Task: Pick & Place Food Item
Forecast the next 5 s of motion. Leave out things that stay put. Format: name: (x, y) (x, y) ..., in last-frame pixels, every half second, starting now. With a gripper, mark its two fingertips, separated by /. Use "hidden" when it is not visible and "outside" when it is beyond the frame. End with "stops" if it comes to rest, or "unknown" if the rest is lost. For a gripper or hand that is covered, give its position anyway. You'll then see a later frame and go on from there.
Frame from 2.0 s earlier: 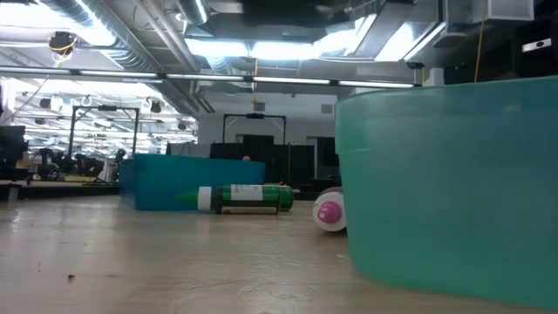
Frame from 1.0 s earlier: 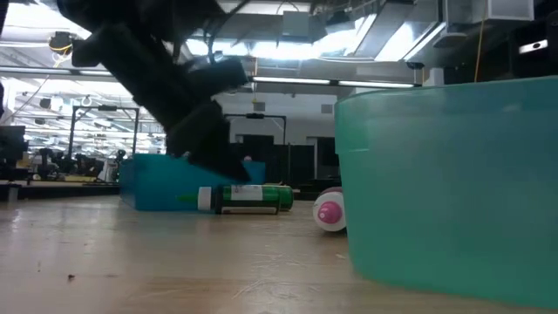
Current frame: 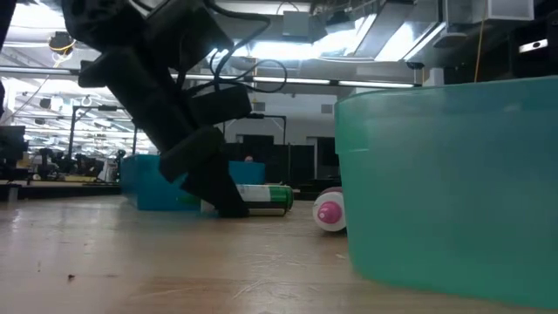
green squeeze bottle: (239, 201) (263, 175) (363, 31) (395, 70) (434, 42) hidden hidden hidden hidden hidden hidden
robot's left gripper: (235, 216)/(239, 225) (262, 188)/(263, 192) (351, 61)/(354, 56) (379, 96)/(379, 93) (444, 31)/(451, 20) (552, 90)/outside (547, 113)/outside (544, 109)/outside (423, 18)/(439, 10) (393, 41)/(409, 33) (278, 52)/(287, 37)

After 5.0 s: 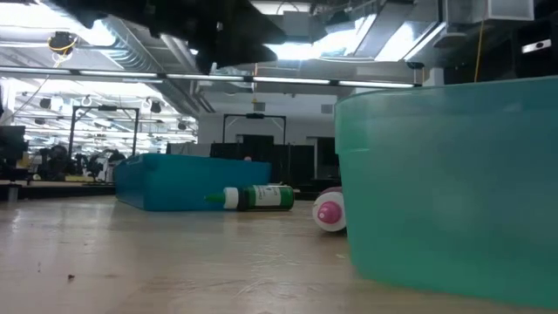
green squeeze bottle: (255, 198) (255, 198) (255, 198) (255, 198) (255, 198) (255, 198) (255, 198) (255, 198) (255, 198) (256, 198) (291, 157)
blue plastic bin: (192, 183) (192, 183) (192, 183) (191, 183) (189, 183) (179, 182) stops
robot's left gripper: (278, 52)/(287, 37) (263, 123)/(278, 116) (233, 150)/(244, 148) (200, 176)/(211, 179) (181, 180)/(193, 186) (167, 170)/(179, 176) (243, 141)/(252, 139) (247, 175)/(259, 183) (244, 186)/(255, 194) (250, 205)/(260, 213) (269, 193)/(275, 195)

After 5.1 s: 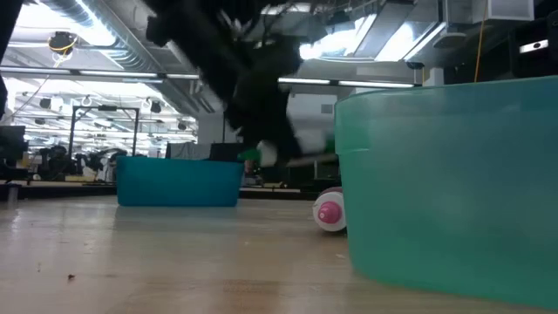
green squeeze bottle: (298, 148) (373, 19) (498, 72) (535, 192) (530, 229) (530, 229) (530, 229) (530, 229) (530, 229) (536, 229) (536, 229)
robot's left gripper: (292, 165)/(298, 164) (381, 36)/(380, 21) (521, 67)/(534, 51) outside outside (369, 99)/(394, 97) (329, 161)/(353, 164) (310, 172)/(341, 164) (301, 176)/(342, 159) (319, 234)/(363, 219) (302, 247)/(331, 243)

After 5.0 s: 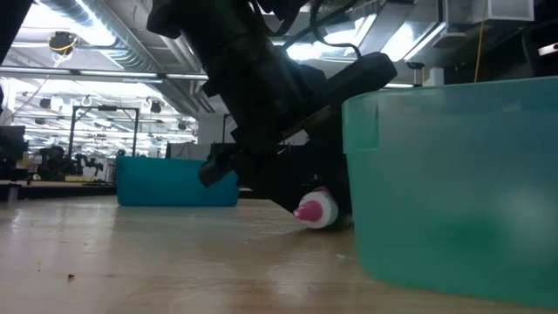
pink squeeze bottle: (324, 208) (298, 185) (345, 67) (407, 50) (472, 58) (481, 123) (476, 192) (471, 209) stops
robot's left gripper: (302, 247)/(331, 243) (290, 202)/(312, 201) (322, 82)/(332, 77) (370, 19)/(376, 5) (443, 55)/(452, 48) (482, 147)/(488, 152) (487, 142)/(492, 146) (496, 136)/(508, 140) outside outside outside

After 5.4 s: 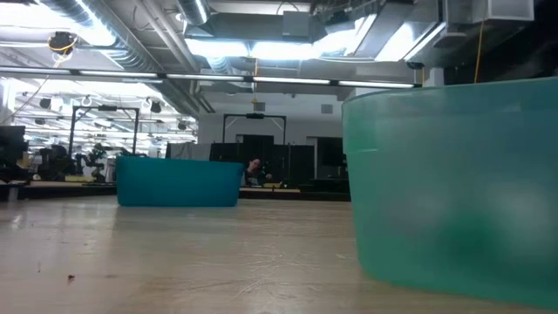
robot's left gripper: outside outside outside outside outside outside outside outside (53, 21)/(8, 4) (96, 51)/(65, 37) (127, 71)/(108, 63)

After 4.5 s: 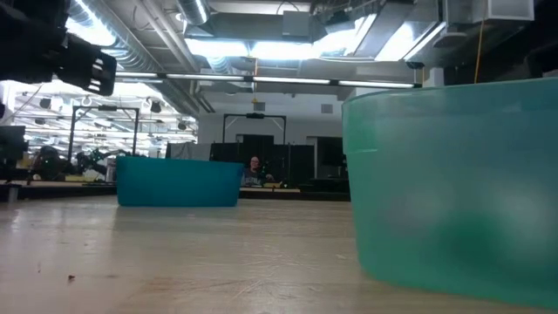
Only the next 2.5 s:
robot's left gripper: (96, 51)/(65, 37) (127, 71)/(108, 63) (131, 71)/(113, 66) stops

